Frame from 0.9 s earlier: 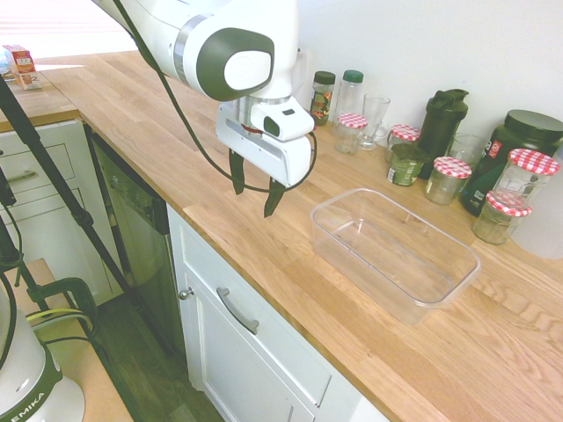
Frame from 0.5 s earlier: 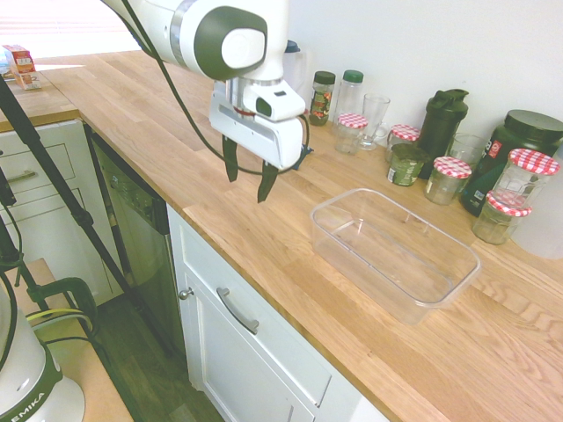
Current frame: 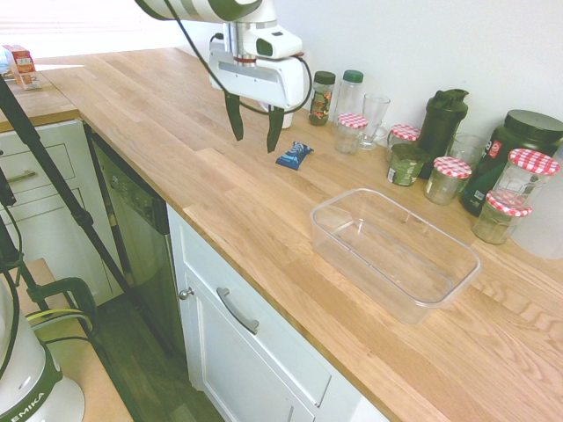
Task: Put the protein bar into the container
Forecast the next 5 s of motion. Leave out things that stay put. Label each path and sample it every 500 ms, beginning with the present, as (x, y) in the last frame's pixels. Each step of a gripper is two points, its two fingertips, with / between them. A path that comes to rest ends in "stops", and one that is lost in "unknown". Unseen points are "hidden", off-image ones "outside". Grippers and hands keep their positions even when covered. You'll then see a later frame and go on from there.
blue wrapped protein bar: (294, 156) (294, 156) (294, 156) (294, 156) (294, 156) (294, 156) (294, 156) (294, 156) (296, 156) (299, 157) (308, 126)
gripper: (274, 149)/(244, 138) (288, 133)/(258, 126) (295, 139)/(266, 132) (302, 147)/(275, 140) (307, 153)/(280, 147) (306, 154)/(280, 146) (310, 158)/(283, 150) (311, 158)/(285, 150) (311, 158)/(292, 152) (307, 157)/(298, 154) (315, 126)/(307, 124)

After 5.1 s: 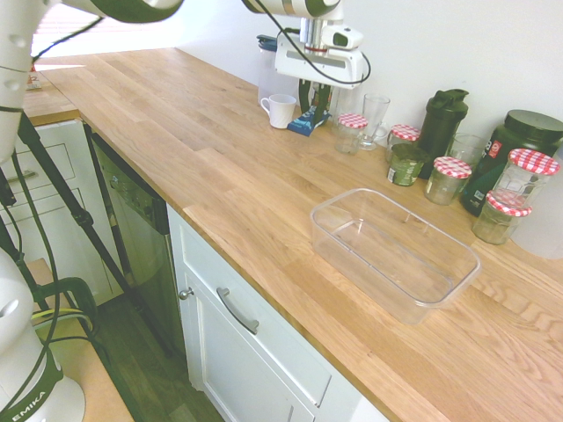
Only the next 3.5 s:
blue wrapped protein bar: (309, 121) (341, 144) (360, 189) (382, 209) (394, 224) (395, 233) (394, 237) (394, 240)
gripper: (317, 120)/(310, 118) (346, 130)/(338, 127) (369, 188)/(360, 183) (390, 207)/(381, 201) (403, 222)/(395, 216) (403, 234)/(395, 228) (402, 240)/(393, 234) (402, 243)/(393, 238)

